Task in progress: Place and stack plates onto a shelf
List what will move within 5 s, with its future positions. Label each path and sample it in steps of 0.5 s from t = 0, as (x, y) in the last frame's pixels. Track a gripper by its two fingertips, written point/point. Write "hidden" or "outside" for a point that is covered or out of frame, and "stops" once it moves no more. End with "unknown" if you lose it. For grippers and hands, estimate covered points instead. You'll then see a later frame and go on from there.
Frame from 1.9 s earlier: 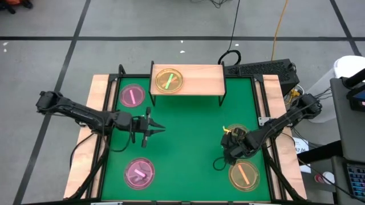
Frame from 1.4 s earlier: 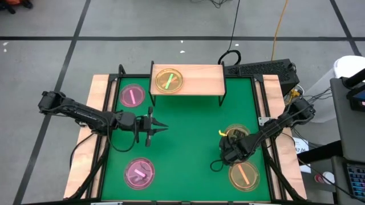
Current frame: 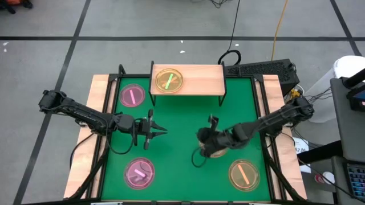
orange translucent plate: (213, 145) (213, 143) (213, 141) (214, 138) (212, 135) (202, 112) (204, 84) (204, 79) stops
robot's left gripper: (167, 131)/(167, 133) (167, 131)/(167, 133) (167, 131)/(167, 133) (167, 131)/(167, 134) (167, 131)/(167, 134) (167, 131)/(167, 133) (167, 131)/(167, 133) (167, 131)/(167, 133) (167, 131)/(167, 133) (167, 129)/(167, 131) (151, 115)/(152, 117)
robot's right gripper: (197, 134)/(197, 134) (211, 157)/(211, 154) (212, 155)/(213, 150) (214, 153)/(215, 149) (212, 147)/(212, 147) (197, 126)/(197, 126) (195, 91)/(195, 91) (197, 89)/(197, 89) (194, 89)/(195, 88) (192, 96)/(194, 91) (194, 132)/(195, 126)

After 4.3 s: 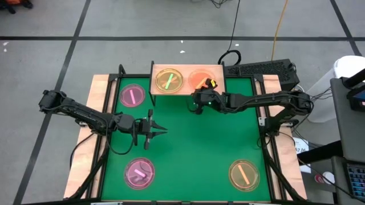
pink translucent plate: (132, 96) (132, 96) (132, 96) (132, 96) (132, 96) (132, 95) (132, 94) (133, 93) (145, 71) (181, 64) (202, 72)
robot's left gripper: (167, 130)/(167, 133) (156, 121)/(157, 123) (145, 109)/(146, 111) (139, 105)/(140, 107) (138, 106)/(139, 109) (137, 103)/(139, 106) (137, 102)/(139, 105) (137, 105)/(137, 105) (143, 82)/(143, 82) (179, 79)/(179, 79) (201, 85)/(201, 85)
robot's right gripper: (192, 93)/(194, 89) (194, 115)/(195, 109) (200, 141)/(201, 135) (222, 131)/(222, 125) (226, 127)/(227, 121) (225, 124)/(227, 118) (225, 124)/(227, 118) (226, 124)/(227, 118) stops

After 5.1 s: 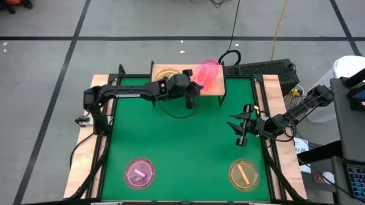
pink translucent plate: (206, 73) (204, 78) (203, 80) stops
orange translucent plate: (244, 175) (244, 175) (244, 175) (244, 175) (244, 175) (244, 175) (244, 175) (244, 175) (244, 175) (235, 177) (228, 178)
robot's left gripper: (202, 86)/(202, 86) (199, 88)/(199, 89) (199, 89)/(199, 90) (198, 86)/(198, 89) (181, 92)/(182, 96) (173, 110)/(173, 113) (167, 111)/(168, 115) stops
robot's right gripper: (228, 122)/(229, 116) (228, 122)/(229, 116) (228, 122)/(229, 116) (228, 122)/(229, 116) (224, 120)/(225, 115) (219, 138)/(219, 132) (237, 152)/(238, 148) (239, 161)/(240, 158) (241, 163)/(241, 160) (239, 163)/(239, 162) (229, 157)/(229, 157)

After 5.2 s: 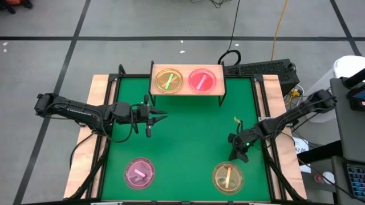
orange translucent plate: (228, 178) (228, 178) (226, 173) (214, 149) (202, 126) (200, 86) (200, 79) stops
robot's left gripper: (167, 113)/(168, 116) (167, 113)/(168, 116) (167, 113)/(168, 116) (167, 113)/(168, 116) (167, 111)/(168, 114) (167, 111)/(168, 114) (167, 111)/(168, 114) (167, 113)/(168, 116) (162, 128)/(162, 132) (158, 151)/(157, 154) (143, 155)/(143, 158)
robot's right gripper: (229, 160)/(229, 159) (228, 166)/(228, 162) (228, 167)/(227, 166) (223, 162)/(223, 162) (209, 116)/(209, 116) (212, 75)/(212, 75) (214, 67)/(214, 67) (210, 70)/(212, 67) (207, 102)/(207, 97) (205, 121)/(206, 115) (205, 121)/(205, 115)

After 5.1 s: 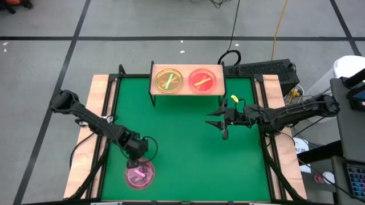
pink translucent plate: (139, 174) (139, 174) (149, 169) (178, 136) (197, 89) (203, 77) (202, 78) (202, 80) stops
robot's left gripper: (140, 155)/(140, 158) (138, 158)/(138, 161) (147, 156)/(147, 156) (173, 129)/(173, 129) (186, 74)/(186, 74) (194, 66)/(194, 66) (192, 66)/(193, 67) (189, 61)/(190, 63) (160, 91)/(161, 95) (139, 102)/(139, 105) (144, 113)/(144, 116)
robot's right gripper: (205, 121)/(205, 115) (205, 121)/(205, 115) (205, 121)/(205, 115) (210, 120)/(210, 114) (215, 123)/(215, 117) (215, 124)/(214, 117) (215, 124)/(214, 118) (215, 124)/(214, 118) (234, 115)/(234, 110) (234, 114)/(234, 109) (229, 116)/(229, 116)

